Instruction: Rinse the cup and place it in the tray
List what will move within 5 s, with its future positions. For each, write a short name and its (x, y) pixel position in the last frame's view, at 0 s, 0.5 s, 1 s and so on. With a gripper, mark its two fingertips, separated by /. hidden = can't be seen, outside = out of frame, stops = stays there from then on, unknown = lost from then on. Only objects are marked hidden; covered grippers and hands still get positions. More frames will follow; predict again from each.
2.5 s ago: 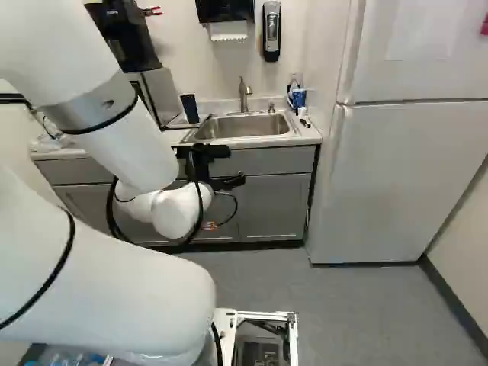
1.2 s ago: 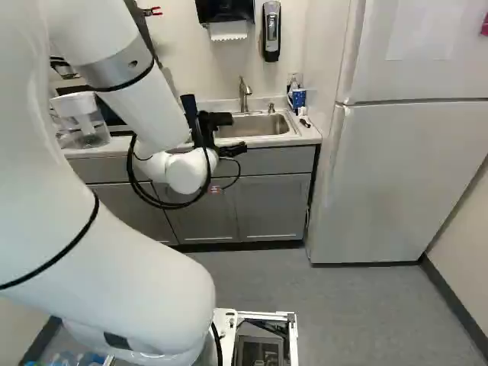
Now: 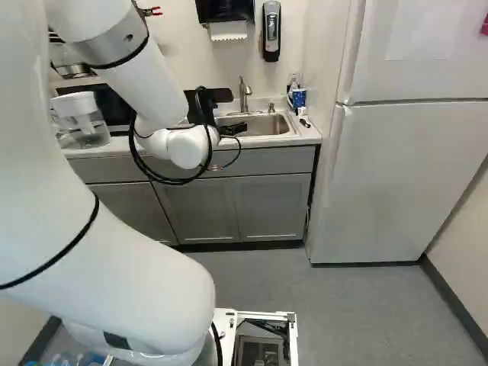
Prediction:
dark blue cup: (190, 109) hidden hidden hidden hidden (190, 109) (190, 109) (190, 109) (193, 109) (201, 109) (209, 109)
metal faucet handle: (242, 81) (242, 81) (242, 81) (242, 81) (242, 81) (242, 81) (242, 81) (242, 81) (245, 81) (255, 81) (265, 81)
black robot gripper: (205, 129)/(246, 127) (205, 121)/(246, 119) (205, 112)/(246, 111) (204, 104)/(246, 103) (204, 98)/(246, 96) (204, 91)/(246, 90) (203, 85)/(246, 84) (203, 81)/(246, 79) stops

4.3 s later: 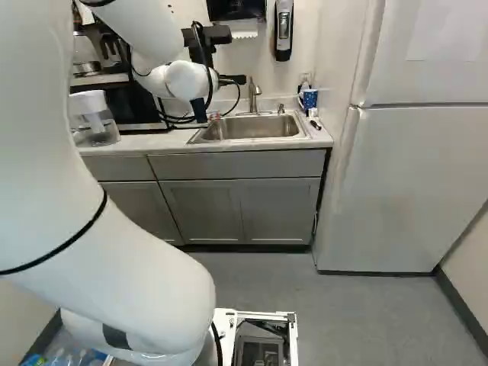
dark blue cup: (198, 109) (206, 109) (213, 110) (219, 111) (225, 113) (220, 115) (211, 116) stops
metal faucet handle: (251, 81) (261, 81) (271, 81) (281, 82) (290, 84) (287, 85) (279, 86) stops
black robot gripper: (203, 81)/(246, 79) (203, 81)/(246, 79) (203, 81)/(246, 79) (203, 81)/(246, 79) (203, 81)/(246, 79) (203, 81)/(246, 79) (203, 81)/(246, 79) (203, 81)/(246, 79) (204, 81)/(246, 79) (211, 80)/(252, 79) (219, 80)/(258, 79)

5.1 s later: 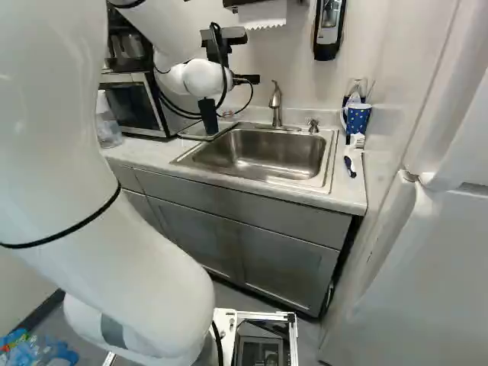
black robot gripper: (221, 80)/(259, 79) (228, 82)/(264, 81) (235, 83)/(269, 83) (242, 84)/(273, 85) (246, 84)/(276, 85) (248, 83)/(278, 84) (248, 82)/(278, 82) (250, 79)/(278, 80) (251, 79)/(279, 79) (243, 79)/(273, 80) (234, 81)/(267, 81)

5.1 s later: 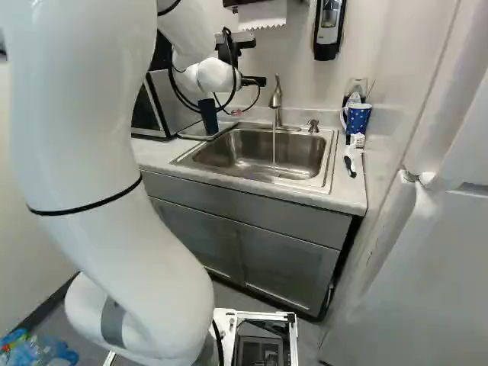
black robot gripper: (232, 82)/(265, 82) (227, 87)/(263, 88) (223, 94)/(262, 95) (222, 102)/(262, 103) (224, 110)/(263, 112) (229, 117)/(266, 120) (234, 122)/(271, 125) (236, 124)/(271, 127) (230, 123)/(267, 125) (219, 123)/(255, 125) (207, 123)/(243, 124)

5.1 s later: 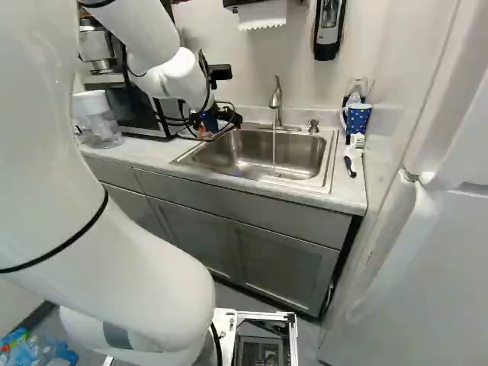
black robot gripper: (204, 123)/(240, 124) (195, 122)/(229, 123) (195, 121)/(227, 121) (194, 119)/(226, 120) (194, 118)/(224, 118) (196, 117)/(226, 116) (198, 116)/(227, 115) (200, 116)/(228, 115) (202, 115)/(229, 115) stops

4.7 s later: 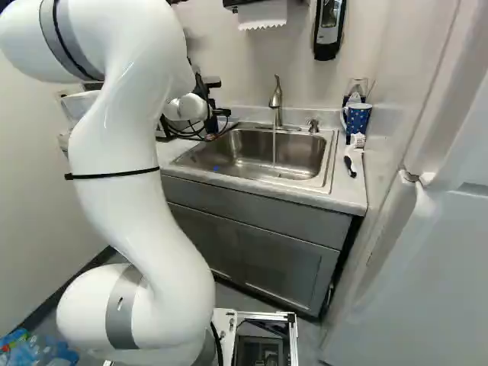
dark blue cup: (208, 117) (208, 117) (212, 116) (215, 111) (218, 105) (222, 103) (228, 103) (233, 103) (235, 104) stops
black robot gripper: (204, 114)/(230, 113) (205, 113)/(231, 112) (206, 113)/(225, 113) (208, 109)/(224, 109) (210, 104)/(227, 103) (214, 101)/(231, 101) (220, 101)/(237, 100) (225, 101)/(242, 100) (226, 101)/(244, 101) stops

